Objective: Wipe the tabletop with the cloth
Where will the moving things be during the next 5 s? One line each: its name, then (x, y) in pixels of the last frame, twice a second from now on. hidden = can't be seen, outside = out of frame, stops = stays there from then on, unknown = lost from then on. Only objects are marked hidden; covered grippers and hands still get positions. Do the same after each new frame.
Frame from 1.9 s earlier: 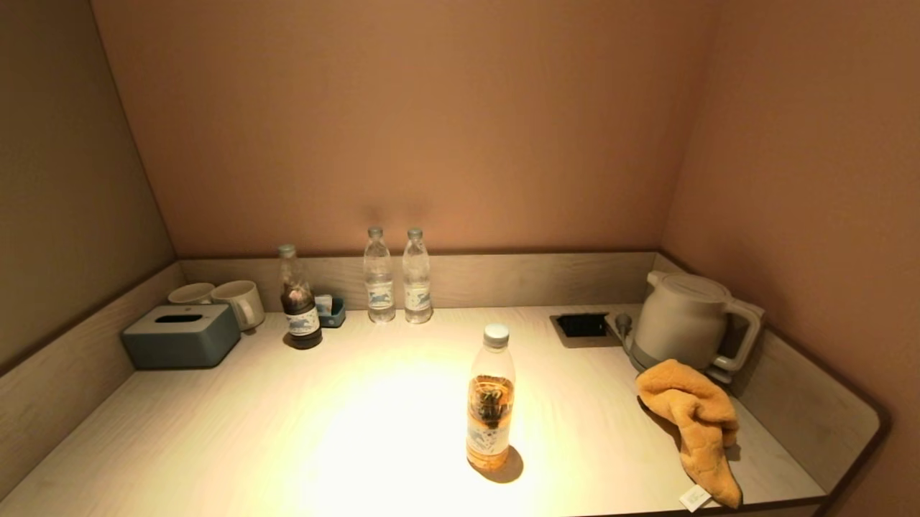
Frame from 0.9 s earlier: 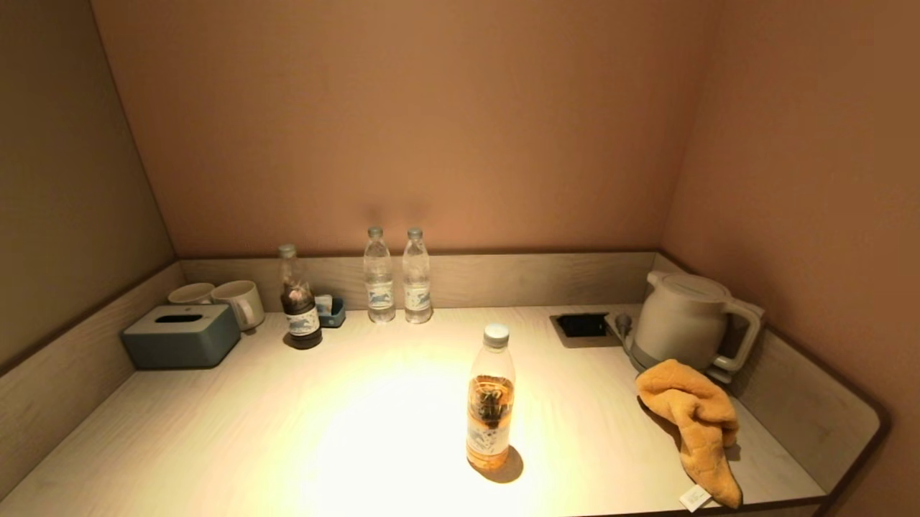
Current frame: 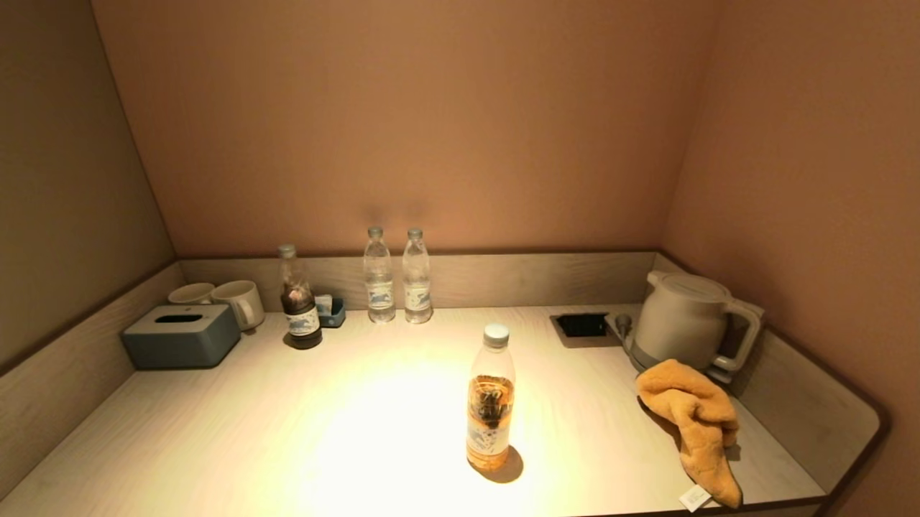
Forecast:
robot's right gripper: outside outside (737, 447) (618, 365) (587, 354) (568, 386) (549, 398) (525, 380) (509, 373) (499, 380) (496, 386)

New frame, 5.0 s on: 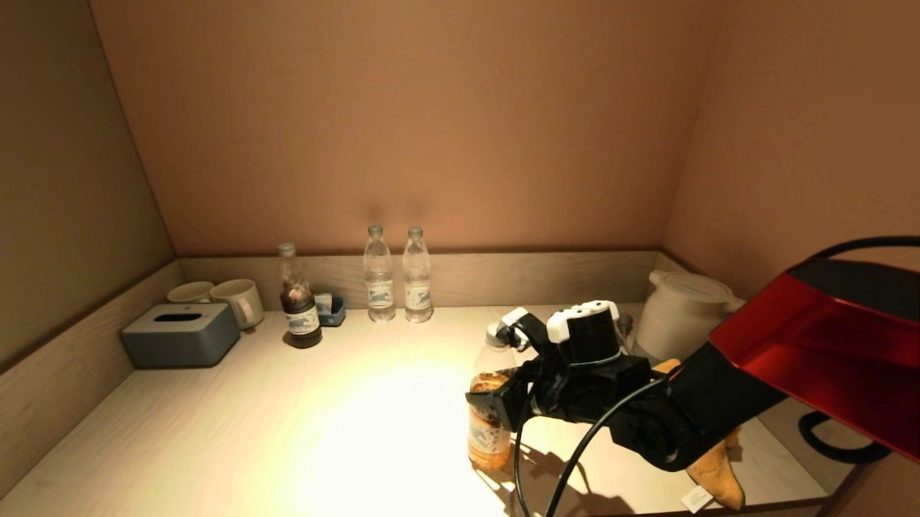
bottle of amber tea: (492, 402) (492, 388) (493, 317) (512, 283) (534, 277) (545, 295) (547, 306) (543, 307) stops
robot's right gripper: (496, 386) (495, 381) (497, 310) (517, 261) (539, 257) (546, 277) (546, 295) stops

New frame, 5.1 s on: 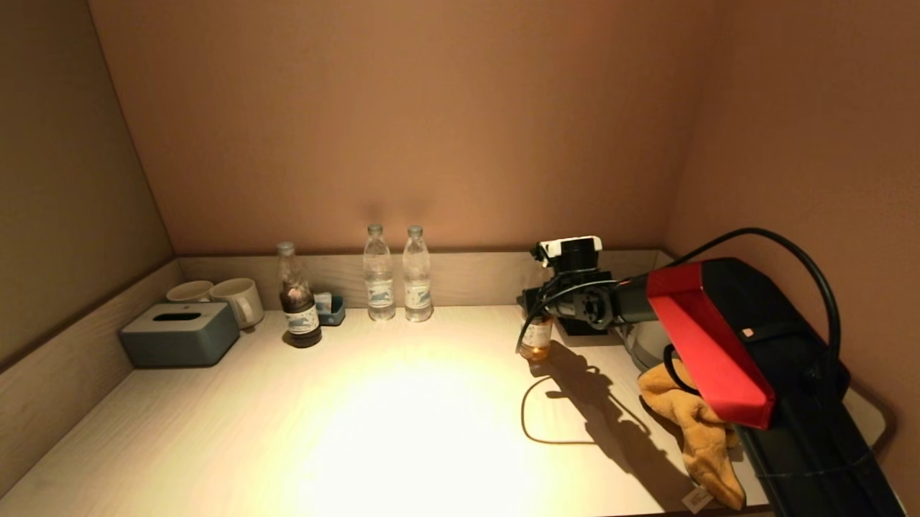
robot's right gripper: (542, 296) (543, 293) (554, 271) (592, 253) (654, 287) (742, 326) (769, 339) (748, 341) (726, 332) (716, 361) (703, 382)

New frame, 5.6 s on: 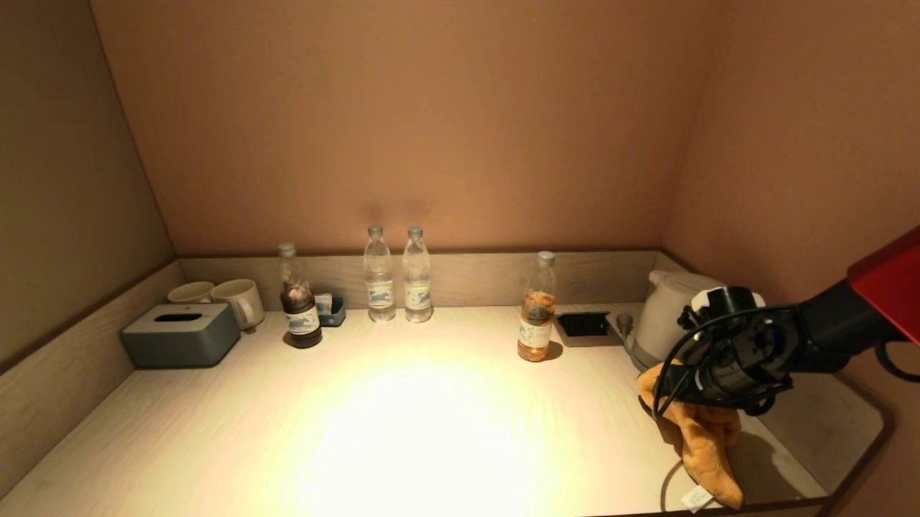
orange cloth: (696, 424) (691, 425) (683, 403) (647, 371) (596, 363) (569, 371) (541, 378) (535, 387) (513, 396) (484, 405) (458, 406)
robot's right gripper: (695, 395) (693, 398) (697, 372) (671, 337) (597, 328) (554, 328) (545, 347) (537, 360) (513, 370) (481, 377) (457, 375)

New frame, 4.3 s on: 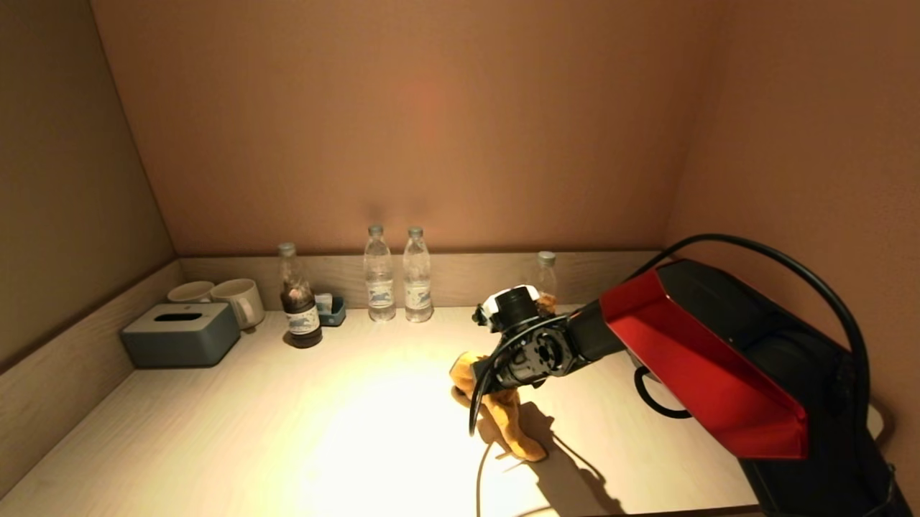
orange cloth: (497, 402) (470, 408) (444, 404) (445, 394) (446, 385) (452, 394) (440, 404) (429, 412) (418, 421) (447, 410) (483, 397)
robot's right gripper: (494, 376) (469, 380) (446, 371) (434, 358) (452, 355) (463, 369) (441, 383) (419, 395) (425, 394) (472, 376) (503, 364)

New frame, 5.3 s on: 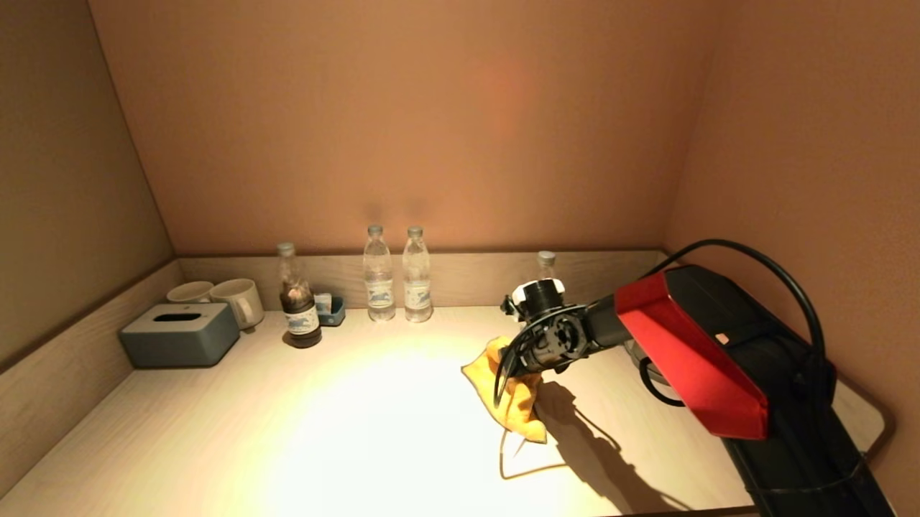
orange cloth: (507, 389) (517, 401) (527, 420) (502, 422) (457, 422) (431, 417) (437, 415) (474, 408) (521, 402) (542, 410) (529, 437)
robot's right gripper: (518, 362) (532, 374) (541, 395) (499, 400) (452, 398) (430, 394) (438, 397) (489, 384) (540, 376) (559, 385) (525, 412)

